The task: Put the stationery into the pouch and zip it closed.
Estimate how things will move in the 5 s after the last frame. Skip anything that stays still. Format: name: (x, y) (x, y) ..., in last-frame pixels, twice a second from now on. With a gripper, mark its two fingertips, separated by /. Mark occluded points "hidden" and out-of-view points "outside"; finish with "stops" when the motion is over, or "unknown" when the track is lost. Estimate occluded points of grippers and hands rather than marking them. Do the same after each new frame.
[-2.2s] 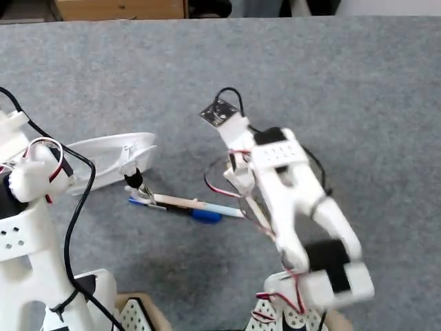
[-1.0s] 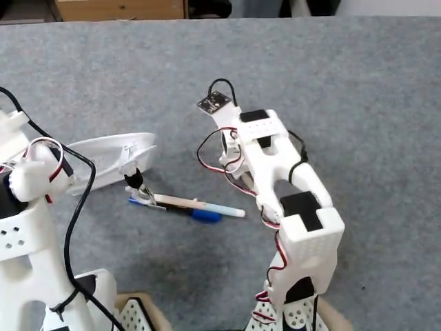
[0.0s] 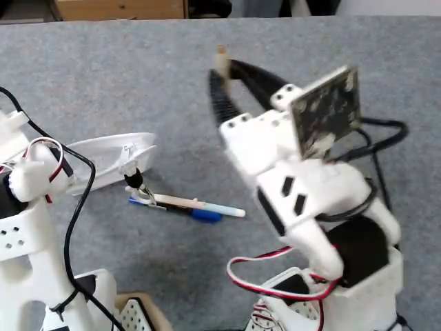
translucent white zipper pouch: (107, 163) (101, 165) (101, 165) (102, 165) (105, 164) (105, 164) (103, 165) (90, 167) (85, 167) (107, 162) (107, 162)
beige pen: (223, 80) (133, 110) (94, 127) (96, 141) (103, 146) (112, 149) hidden hidden hidden hidden hidden
left gripper: (70, 188)/(74, 182) (64, 190)/(68, 183) (65, 190)/(69, 184) (67, 190)/(71, 184) (69, 189)/(73, 183) (69, 189)/(73, 183) (66, 190)/(71, 183) (54, 193)/(58, 186) (50, 194)/(54, 188) (72, 190)/(76, 183) (72, 190)/(76, 183)
right gripper: (214, 72)/(230, 63) (113, 99)/(130, 83) (65, 114)/(79, 96) (68, 131)/(80, 114) (70, 138)/(79, 118) (78, 128)/(90, 99) (95, 132)/(107, 103) (154, 174)/(170, 150) (203, 210)/(221, 190) (213, 222)/(229, 202) (229, 223)/(242, 203)

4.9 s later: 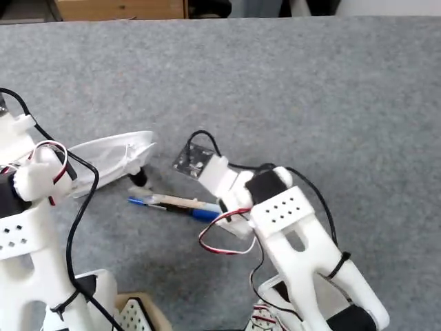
pastel pink and blue pen: (198, 205) (198, 204) (198, 201) (198, 201) (198, 201) (203, 198) (219, 186) (211, 162) (233, 166) (258, 188) (267, 196)
right gripper: (229, 223)/(243, 202) (229, 222)/(241, 202) (227, 214)/(238, 198) (225, 214)/(235, 198) (226, 211)/(232, 199) (232, 211)/(237, 203) (250, 205)/(256, 196) (249, 182)/(257, 169) (266, 195)/(275, 185) (283, 219)/(292, 212) (287, 224)/(298, 217)

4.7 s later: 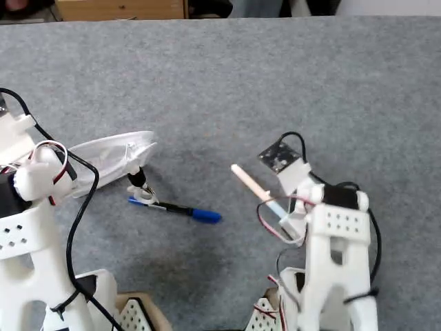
translucent white zipper pouch: (107, 162) (107, 162) (107, 162) (107, 162) (107, 162) (107, 162) (104, 163) (101, 165) (99, 166) (99, 167) (103, 166)
pastel pink and blue pen: (263, 196) (269, 196) (270, 197) (270, 199) (270, 199) (269, 191) (214, 159) (159, 127) (90, 113) (81, 108) (106, 90)
right gripper: (287, 225)/(296, 218) (288, 224)/(300, 216) (269, 207)/(284, 197) (250, 190)/(267, 177) (247, 184)/(262, 173) (252, 175)/(260, 170) (187, 140)/(198, 129) (123, 105)/(135, 89) (42, 92)/(53, 70) (36, 83)/(48, 63) (71, 57)/(85, 42)

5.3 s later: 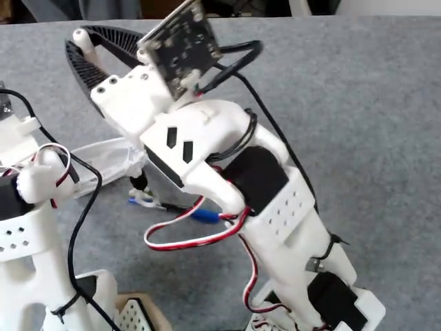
translucent white zipper pouch: (110, 165) (136, 168) (137, 170) (137, 170) (136, 170) (135, 169) (135, 169) (135, 169) (129, 168) (125, 168) (116, 175)
pastel pink and blue pen: (101, 79) (119, 91) (145, 105) (128, 99) (126, 102) (131, 108) (140, 121) hidden hidden hidden hidden
left gripper: (74, 190)/(79, 184) (96, 185)/(101, 179) (98, 187)/(102, 181) (98, 188)/(102, 182) (98, 189)/(102, 183) (96, 189)/(101, 183) (96, 189)/(101, 183) (96, 189)/(101, 183) (89, 188)/(93, 182) (83, 188)/(87, 181) (78, 188)/(82, 182)
right gripper: (68, 41)/(83, 28) (81, 47)/(97, 32) (111, 67)/(127, 53) (90, 59)/(106, 45) (92, 60)/(110, 47) (100, 65)/(118, 54) (104, 65)/(125, 49) (116, 68)/(134, 46) (170, 140)/(192, 121) (205, 206)/(227, 188) (191, 220)/(207, 203)

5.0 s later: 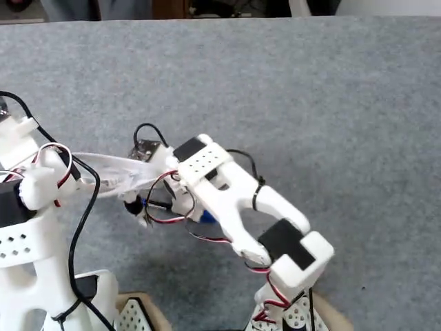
black marker with blue cap: (175, 209) (178, 210) (191, 210) (236, 204) (239, 211) (241, 217) hidden hidden hidden (243, 208) (229, 170)
right gripper: (191, 220)/(207, 203) (194, 225)/(202, 215) (210, 228)/(218, 219) (255, 230)/(263, 223) (252, 227)/(262, 217) (242, 222)/(256, 209) (223, 210)/(241, 195) (223, 206)/(239, 193) (224, 206)/(235, 196) (226, 196)/(235, 189) (213, 156)/(223, 147)

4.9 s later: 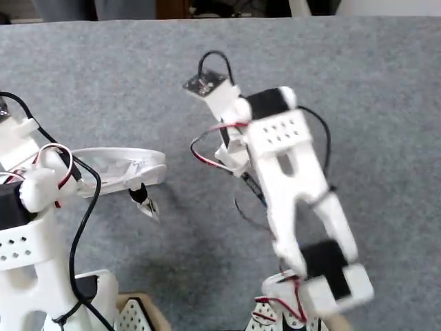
translucent white zipper pouch: (120, 170) (120, 170) (120, 170) (120, 170) (120, 170) (120, 170) (127, 171) (130, 170) (130, 169) (131, 169) (136, 157)
black marker with blue cap: (247, 179) (157, 136) (107, 136) (110, 153) hidden hidden (131, 179) (131, 179) (131, 179) (131, 178) hidden
left gripper: (79, 189)/(83, 183) (79, 189)/(83, 183) (79, 189)/(83, 183) (79, 189)/(83, 183) (79, 189)/(83, 183) (79, 189)/(83, 183) (86, 189)/(91, 183) (90, 189)/(94, 183) (90, 189)/(94, 183) (90, 189)/(96, 178) (83, 185)/(105, 158)
right gripper: (232, 164)/(242, 157) (134, 121)/(149, 106) (83, 126)/(98, 109) (86, 143)/(100, 127) (98, 146)/(145, 78) (156, 148)/(209, 79) (151, 188)/(203, 110) (146, 199)/(185, 120) (144, 195)/(160, 158) (144, 195)/(151, 185) (154, 181)/(160, 172)

